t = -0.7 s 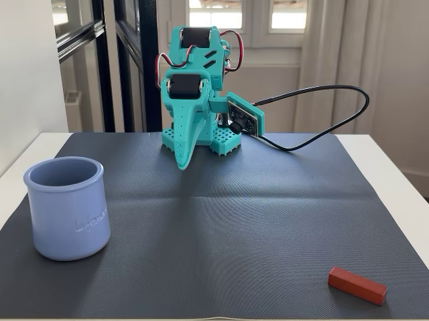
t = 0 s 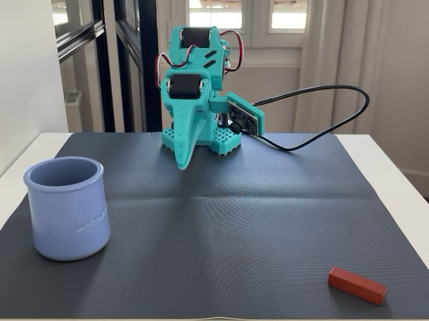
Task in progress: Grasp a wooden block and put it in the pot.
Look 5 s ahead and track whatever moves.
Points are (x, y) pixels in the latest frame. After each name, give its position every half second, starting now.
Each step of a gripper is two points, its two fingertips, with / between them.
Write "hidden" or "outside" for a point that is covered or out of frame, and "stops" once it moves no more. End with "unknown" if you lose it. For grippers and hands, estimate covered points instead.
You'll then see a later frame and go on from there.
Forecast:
red wooden block: (357, 286) (357, 286) (357, 286) (357, 286) (357, 286) (357, 286) (357, 286) (357, 286) (358, 285) (361, 284) (350, 263)
gripper: (183, 166)/(182, 166) (183, 166)/(182, 166) (200, 154)/(200, 154) (258, 157)/(258, 157) (307, 188)/(307, 188) (337, 221)/(327, 228) (353, 240)/(335, 247) (357, 260)/(337, 269) (363, 269)/(343, 278) (363, 275)/(351, 282) (363, 274)/(358, 277)

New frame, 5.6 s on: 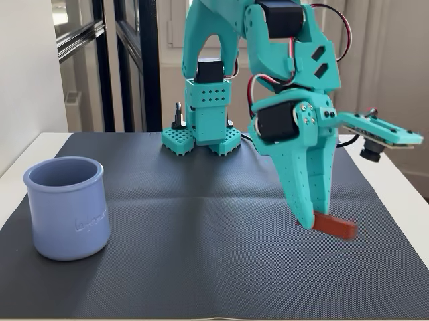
red wooden block: (326, 224) (239, 197) (152, 170) (65, 143) hidden hidden hidden hidden hidden hidden hidden
gripper: (321, 221)/(315, 222) (185, 153)/(175, 151) (81, 140)/(71, 136) (70, 146)/(61, 143) (69, 146)/(61, 143) (132, 82)/(131, 81) (186, 82)/(186, 81) (195, 127)/(195, 127) (197, 154)/(197, 153) (197, 165)/(197, 165) (197, 165)/(197, 165)

